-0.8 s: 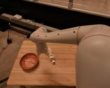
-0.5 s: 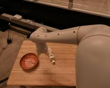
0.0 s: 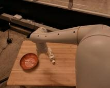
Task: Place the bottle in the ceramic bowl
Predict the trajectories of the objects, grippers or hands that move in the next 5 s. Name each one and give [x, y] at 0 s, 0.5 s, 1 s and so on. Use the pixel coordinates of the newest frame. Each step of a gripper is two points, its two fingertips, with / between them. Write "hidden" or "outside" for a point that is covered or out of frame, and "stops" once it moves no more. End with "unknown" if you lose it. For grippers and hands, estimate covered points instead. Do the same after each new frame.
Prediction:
clear plastic bottle with white cap: [51, 56] [51, 56] [51, 56] [51, 56] [51, 56] [51, 56] [51, 56] [51, 56] [51, 56] [51, 55] [48, 55]
robot's right gripper: [38, 59]/[49, 58] [38, 59]/[49, 58] [38, 59]/[49, 57] [42, 54]/[52, 53] [43, 54]/[52, 52] [43, 55]/[51, 53] [45, 55]/[53, 52] [46, 56]/[54, 53] [46, 57]/[54, 54] [47, 57]/[52, 56] [47, 54]/[48, 54]

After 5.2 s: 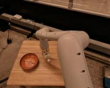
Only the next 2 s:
clear plastic bottle with white cap: [46, 54] [40, 58] [36, 58] [33, 58] [33, 58]
robot's right gripper: [45, 55]/[45, 55] [38, 58]/[39, 58] [34, 59]/[35, 58] [29, 61]/[35, 57] [27, 63]/[36, 55]

